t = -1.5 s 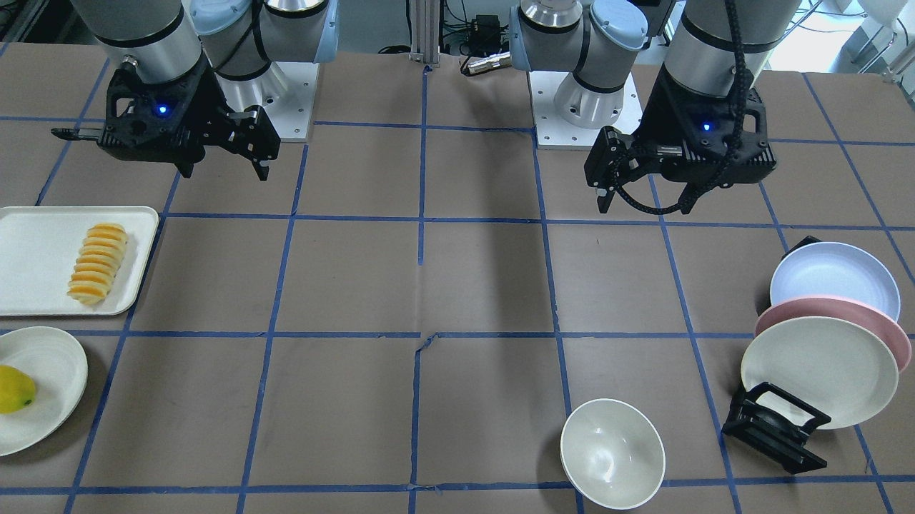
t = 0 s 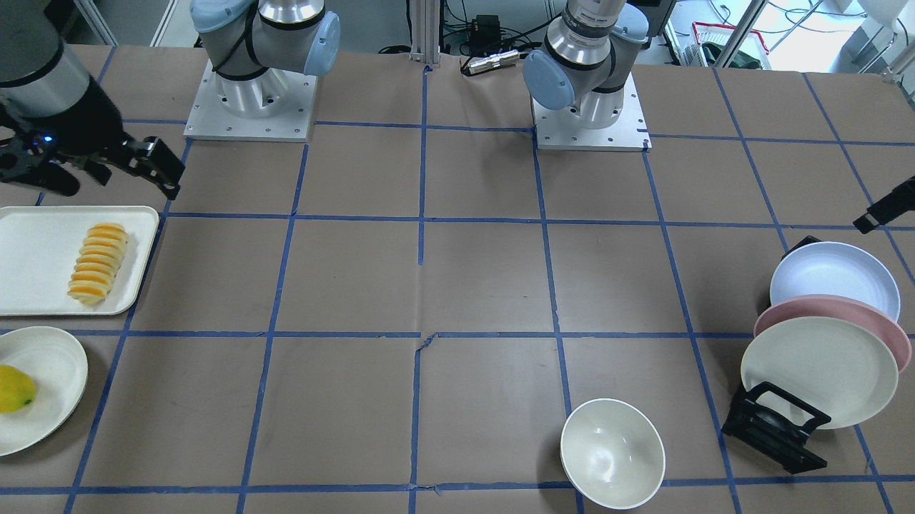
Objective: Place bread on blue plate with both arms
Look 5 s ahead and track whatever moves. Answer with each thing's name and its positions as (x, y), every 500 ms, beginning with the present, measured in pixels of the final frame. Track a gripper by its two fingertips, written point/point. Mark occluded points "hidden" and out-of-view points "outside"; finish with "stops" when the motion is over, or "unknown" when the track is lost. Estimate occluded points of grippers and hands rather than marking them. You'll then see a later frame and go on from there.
ridged yellow bread: (97, 263) (97, 263) (97, 263) (97, 263) (97, 263) (97, 263) (88, 250) (85, 240) (111, 243) (158, 243) (206, 243)
blue plate: (835, 288) (835, 288) (835, 288) (836, 288) (839, 287) (841, 286) (848, 278) (853, 256) (821, 228) (674, 268) (528, 308)
robot's left gripper: (899, 204)/(859, 227) (914, 242)/(882, 268) (896, 258)/(867, 284) (894, 251)/(865, 276) (884, 257)/(867, 271) (880, 265)/(880, 265) (890, 261)/(890, 261) (913, 231)/(913, 231) (896, 183)/(896, 183) (761, 212)/(761, 212) (580, 292)/(580, 292)
robot's right gripper: (180, 195)/(116, 182) (100, 234)/(40, 221) (103, 252)/(51, 239) (109, 268)/(59, 256) (116, 274)/(66, 264) (110, 276)/(80, 270) (82, 262)/(76, 260) (79, 251)/(72, 250) (115, 255)/(108, 254) (185, 252)/(179, 251) (219, 253)/(213, 251)

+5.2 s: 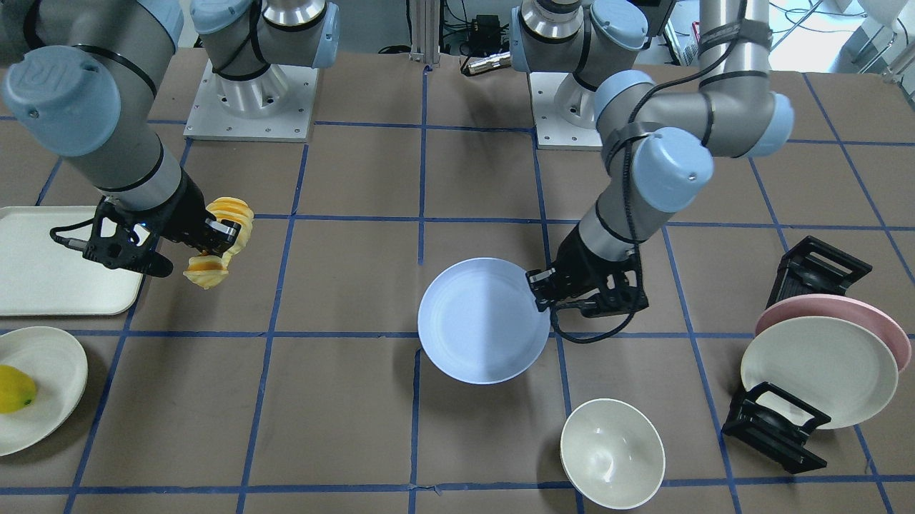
ridged yellow bread: (220, 243) (233, 252) (249, 260) (306, 272) (364, 284) (421, 295) stops
blue plate: (483, 320) (449, 308) (416, 297) stops
robot's left gripper: (542, 305)/(542, 305) (480, 293)/(480, 293) (478, 285)/(467, 285) (548, 269)/(497, 271) (675, 213)/(608, 208) (665, 217)/(594, 213) (646, 212)/(575, 204) (663, 204)/(593, 197) (662, 205)/(592, 198) (662, 211)/(592, 205) (661, 212)/(591, 206)
robot's right gripper: (221, 254)/(215, 252) (229, 263)/(223, 261) (251, 272)/(244, 270) (313, 285)/(306, 284) (396, 292)/(390, 291) (426, 295)/(420, 294) (436, 299)/(417, 297) (450, 298)/(399, 293) (392, 284)/(332, 279) (291, 234)/(226, 226) (263, 203)/(195, 197)

